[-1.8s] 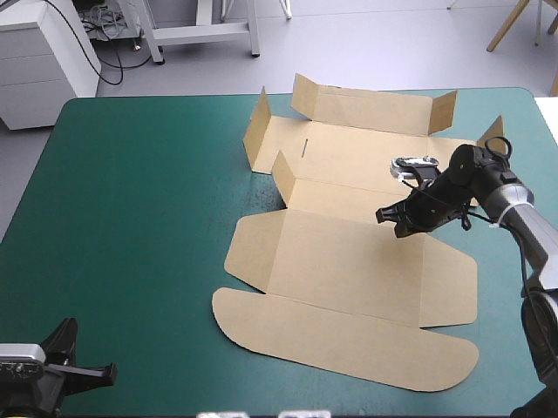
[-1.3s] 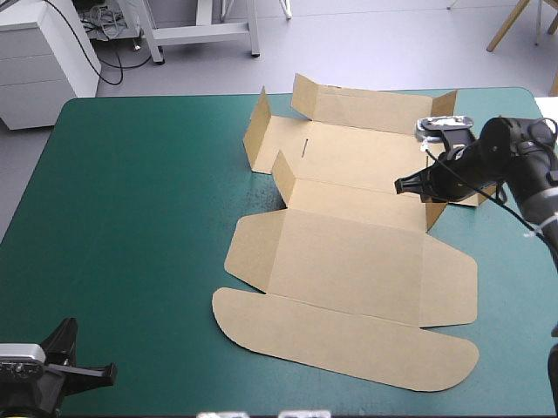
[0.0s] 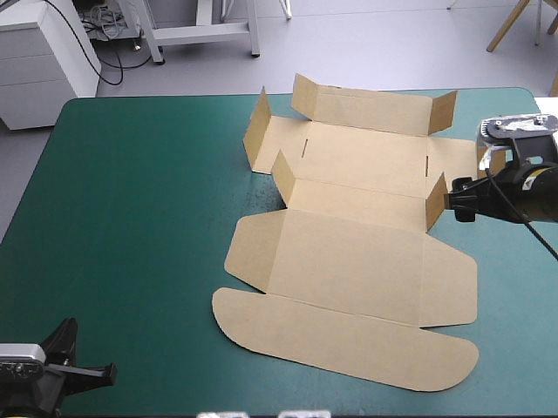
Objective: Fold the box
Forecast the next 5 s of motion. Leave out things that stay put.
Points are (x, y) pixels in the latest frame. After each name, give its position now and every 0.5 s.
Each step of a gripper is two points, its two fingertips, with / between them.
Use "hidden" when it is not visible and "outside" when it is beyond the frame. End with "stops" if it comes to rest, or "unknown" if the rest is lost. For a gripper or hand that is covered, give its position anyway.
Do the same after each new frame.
brown cardboard box: (354, 238) (354, 238) (354, 238) (354, 238) (354, 238) (349, 240) (332, 247) (307, 258) (292, 270) (288, 278) (288, 279)
right gripper: (459, 218)/(506, 216) (431, 201)/(478, 199) (419, 192)/(469, 198) (412, 190)/(459, 196) (419, 198)/(451, 202) (426, 198)/(430, 199) (395, 194)/(399, 194) (342, 188)/(344, 185) (306, 192)/(307, 187) (292, 198)/(292, 194) (291, 201)/(293, 172)

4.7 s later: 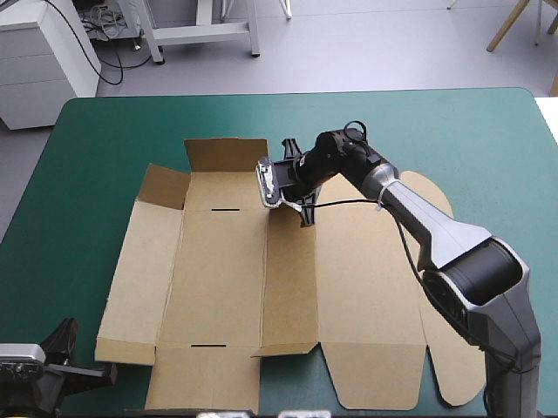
brown cardboard box: (288, 280) (289, 279) (289, 279) (289, 279) (289, 279) (289, 279) (289, 279) (289, 279) (285, 276) (278, 270) (272, 264)
left gripper: (0, 324)/(71, 320) (0, 324)/(71, 320) (10, 318)/(78, 314) (21, 311)/(85, 308) (32, 277)/(92, 276) (69, 259)/(107, 253) (103, 274)/(122, 265) (118, 284)/(135, 274) (129, 272)/(143, 263) (133, 247)/(143, 243) (137, 223)/(143, 222)
right gripper: (289, 199)/(289, 195) (292, 202)/(295, 159) (319, 196)/(335, 158) (347, 191)/(377, 158) (393, 209)/(438, 186) (432, 241)/(487, 227) (448, 260)/(505, 252) (452, 265)/(512, 259) stops

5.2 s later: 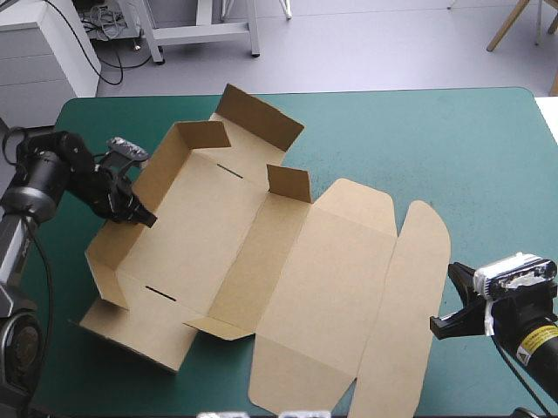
brown cardboard box: (269, 261) (265, 261) (289, 270) (296, 282) (297, 287) stops
left gripper: (139, 211)/(143, 212) (191, 159)/(194, 162) (235, 153)/(236, 158) (254, 173)/(255, 177) (262, 181)/(262, 185) (262, 179)/(263, 183) (263, 178)/(264, 182) stops
right gripper: (452, 265)/(510, 259) (452, 265)/(510, 259) (452, 265)/(510, 259) (451, 264)/(510, 259) (449, 264)/(508, 259) (438, 267)/(489, 257) (431, 237)/(480, 228) (423, 182)/(474, 178) (412, 166)/(458, 163) (406, 166)/(449, 163) (404, 182)/(446, 182)

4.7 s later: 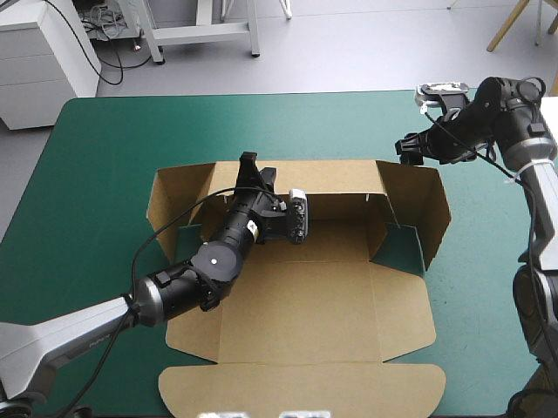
brown cardboard box: (299, 287) (295, 288) (294, 288) (293, 288) (293, 288) (287, 290) (280, 292) (275, 295) (281, 289) (299, 275) (304, 264)
left gripper: (267, 179)/(268, 183) (267, 179)/(268, 183) (267, 179)/(268, 183) (267, 179)/(268, 183) (267, 179)/(268, 183) (264, 177)/(265, 182) (264, 170)/(263, 188) (268, 157)/(265, 203) (272, 152)/(267, 212) (285, 161)/(276, 220) (278, 161)/(272, 219)
right gripper: (404, 165)/(446, 163) (403, 191)/(441, 192) (394, 222)/(412, 233) (372, 235)/(395, 251) (349, 233)/(376, 250) (345, 225)/(372, 238) (351, 223)/(369, 231) (354, 223)/(365, 228) (358, 212)/(366, 214) (362, 184)/(369, 186) (367, 173)/(373, 174)

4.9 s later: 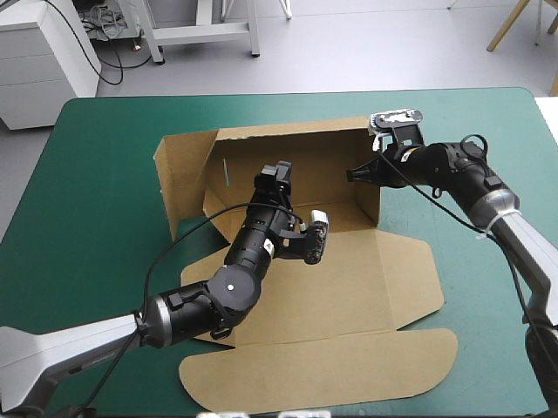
brown cardboard box: (304, 264) (304, 266) (305, 274) (306, 281) (311, 284) (314, 278) (307, 278) stops
left gripper: (284, 163)/(276, 220) (231, 150)/(245, 207) (122, 149)/(128, 159) (84, 169)/(88, 190) (84, 169)/(89, 191) (84, 167)/(88, 191) stops
right gripper: (367, 172)/(373, 174) (369, 173)/(375, 175) (370, 179)/(376, 181) (372, 185)/(379, 186) (379, 190)/(386, 191) (376, 186)/(383, 186) (363, 179)/(401, 177) (372, 160)/(419, 159) (380, 154)/(428, 156) (376, 177)/(428, 181) (366, 197)/(416, 199)

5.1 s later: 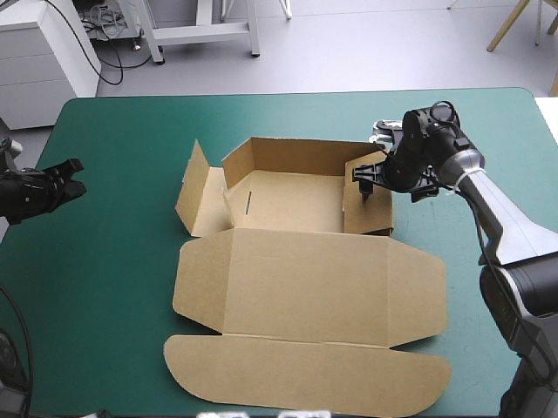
brown cardboard box: (305, 278) (306, 278) (307, 279) (316, 240) (301, 222) (283, 213) (277, 203) (289, 204) (301, 206) (298, 210) (285, 217)
left gripper: (82, 164)/(86, 189) (82, 164)/(85, 189) (82, 164)/(85, 189) (85, 172)/(85, 189) (93, 177)/(95, 188) (111, 177)/(113, 185) (132, 172)/(134, 178) (166, 163)/(168, 169) (201, 154)/(203, 160) (218, 151)/(220, 157) (223, 153)/(224, 159)
right gripper: (364, 200)/(413, 201) (362, 205)/(398, 205) (379, 206)/(386, 205) (390, 159)/(397, 160) (389, 145)/(396, 146) (377, 137)/(384, 138) (366, 129)/(373, 130) (367, 128)/(374, 129) (368, 127)/(375, 128) (358, 131)/(365, 132) (341, 137)/(348, 138)

